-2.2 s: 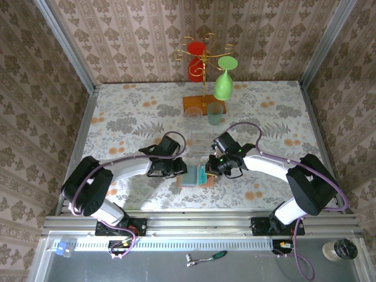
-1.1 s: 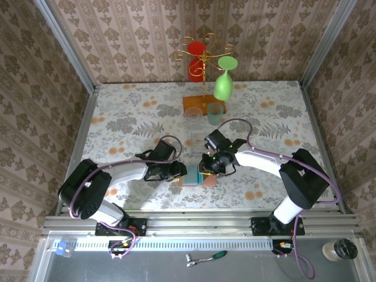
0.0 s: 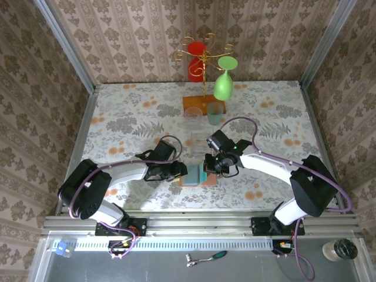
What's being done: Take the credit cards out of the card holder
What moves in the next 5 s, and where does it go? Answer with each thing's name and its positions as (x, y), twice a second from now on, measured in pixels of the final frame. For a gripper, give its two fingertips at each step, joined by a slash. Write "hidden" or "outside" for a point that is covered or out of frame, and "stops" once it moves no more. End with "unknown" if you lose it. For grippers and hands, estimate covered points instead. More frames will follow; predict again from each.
teal credit card: (203, 172) (207, 166) (209, 155) (206, 140) (202, 138) (203, 143) (203, 145) (203, 147) stops
robot's left gripper: (180, 175)/(186, 173) (178, 176)/(184, 173) (175, 174)/(182, 172) (173, 176)/(180, 173) (172, 177)/(178, 174) (170, 176)/(177, 173) (170, 177)/(176, 174) (170, 178)/(176, 175) (170, 178)/(176, 175) (173, 175)/(179, 173) (178, 174)/(179, 173)
robot's right gripper: (206, 171)/(206, 171) (209, 165)/(209, 165) (212, 155)/(212, 155) (207, 138)/(207, 138) (203, 136)/(203, 136) (204, 141)/(204, 141) (204, 146)/(204, 146) (203, 147)/(204, 145) (203, 141)/(204, 138) (200, 152)/(203, 149) (198, 159)/(202, 158)

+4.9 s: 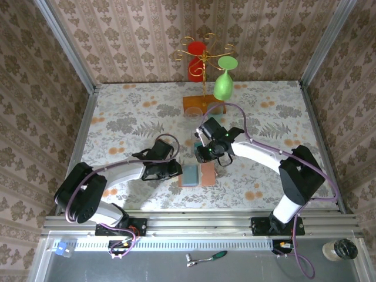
robot's right gripper: (199, 158)/(202, 157) (197, 164)/(201, 164) (197, 167)/(201, 167) (195, 166)/(198, 166) (193, 169)/(196, 169) (188, 171)/(192, 172) (187, 174)/(192, 175) (187, 175)/(192, 175) (185, 175)/(191, 176) (185, 179)/(190, 180) (184, 179)/(189, 179)

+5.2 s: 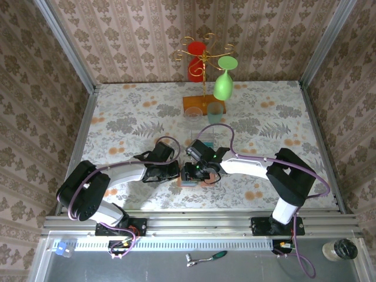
robot's left gripper: (179, 175)/(179, 175) (179, 175)/(179, 175) (179, 175)/(179, 175) (177, 174)/(178, 174) (184, 174)/(185, 174) (187, 174)/(187, 174) (187, 174)/(188, 174) (197, 171)/(198, 171) (202, 173)/(204, 172) (184, 171)/(185, 170) (183, 175)/(184, 174)
robot's right gripper: (183, 178)/(189, 178) (185, 176)/(191, 177) (193, 177)/(199, 178) (194, 177)/(200, 178) (194, 177)/(200, 178) (194, 177)/(199, 179) (195, 176)/(201, 177) (210, 159)/(215, 160) (211, 160)/(216, 162) (200, 169)/(205, 170) (193, 173)/(198, 174)

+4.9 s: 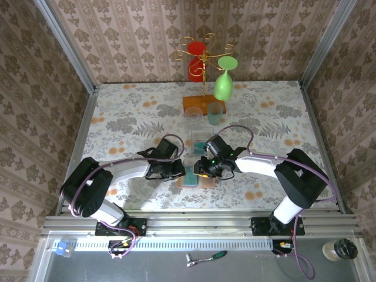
teal credit card: (190, 175) (191, 175) (192, 175) (196, 175) (195, 176) (194, 177) (194, 177) (194, 177) (195, 177) (199, 175) (203, 169)
robot's right gripper: (194, 172)/(199, 174) (192, 173)/(195, 174) (192, 174)/(196, 175) (197, 174)/(201, 175) (197, 172)/(202, 173) (201, 176)/(206, 177) (200, 176)/(204, 178) (197, 176)/(201, 178) (198, 175)/(199, 176) (202, 174)/(203, 175) (205, 169)/(205, 169)

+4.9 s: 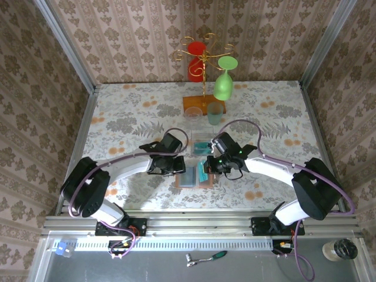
teal credit card: (203, 171) (207, 159) (206, 149) (204, 143) (203, 145) (203, 148) stops
robot's left gripper: (182, 171)/(183, 170) (173, 172)/(174, 171) (169, 173)/(171, 173) (168, 174)/(170, 174) (169, 174)/(171, 174) (171, 174)/(173, 173) (175, 177)/(176, 176) (177, 178)/(178, 177) stops
robot's right gripper: (205, 170)/(205, 170) (210, 158)/(210, 158) (208, 144)/(208, 144) (206, 140)/(206, 140) (205, 143)/(205, 143) (205, 143)/(206, 141) (203, 150)/(205, 147) (198, 160)/(201, 159) (194, 166)/(197, 166) (191, 167)/(195, 167) (189, 169)/(194, 171)

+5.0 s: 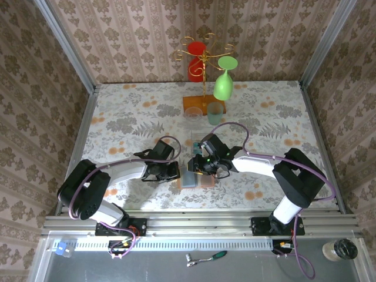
robot's left gripper: (178, 177)/(178, 177) (178, 177)/(178, 177) (178, 177)/(178, 177) (178, 176)/(178, 176) (178, 176)/(178, 176) (178, 174)/(180, 173) (184, 172)/(187, 171) (184, 172)/(187, 171) (185, 173)/(187, 172) (187, 173)/(189, 172) (193, 172)/(195, 171)
robot's right gripper: (189, 169)/(194, 171) (188, 172)/(193, 173) (188, 174)/(193, 175) (190, 175)/(195, 176) (191, 174)/(196, 175) (191, 175)/(196, 176) (192, 174)/(197, 176) (192, 174)/(196, 175) (193, 174)/(197, 176) (192, 171)/(196, 173) (200, 165)/(205, 166)

